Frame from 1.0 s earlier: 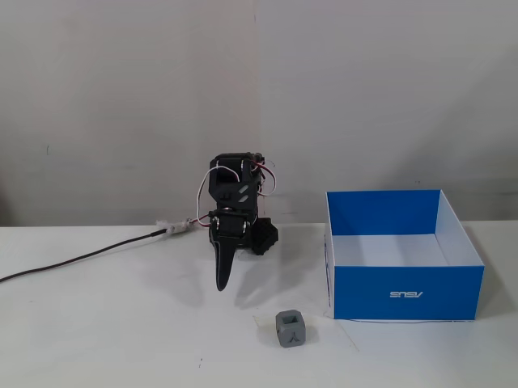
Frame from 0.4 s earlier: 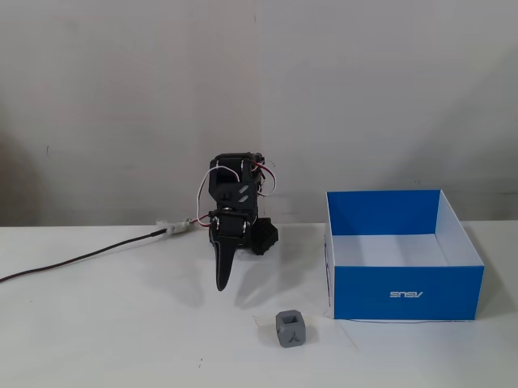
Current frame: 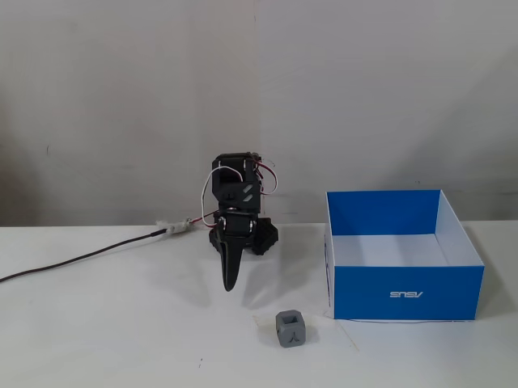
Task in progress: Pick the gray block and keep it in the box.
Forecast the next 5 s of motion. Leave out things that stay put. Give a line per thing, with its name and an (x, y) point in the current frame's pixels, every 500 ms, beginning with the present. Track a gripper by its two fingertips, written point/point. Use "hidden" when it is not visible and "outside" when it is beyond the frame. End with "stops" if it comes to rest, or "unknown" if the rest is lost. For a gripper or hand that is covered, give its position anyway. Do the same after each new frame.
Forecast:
gray block: (291, 328) (291, 328) (291, 328) (290, 327) (288, 326) (291, 238) (355, 209) hidden hidden hidden hidden
gripper: (236, 291)/(236, 291) (251, 261)/(251, 261) (282, 286)/(285, 298) (291, 314)/(298, 339) (292, 325)/(294, 336) (296, 243)/(299, 248) (353, 215)/(366, 215) (358, 225)/(406, 229) (341, 213)/(343, 213) (264, 220)/(264, 220) (214, 264)/(214, 264)

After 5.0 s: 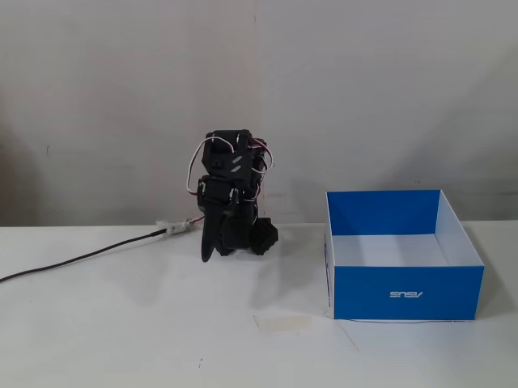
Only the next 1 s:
gripper: (214, 264)/(214, 264) (210, 292)/(210, 292) (210, 292)/(210, 292)

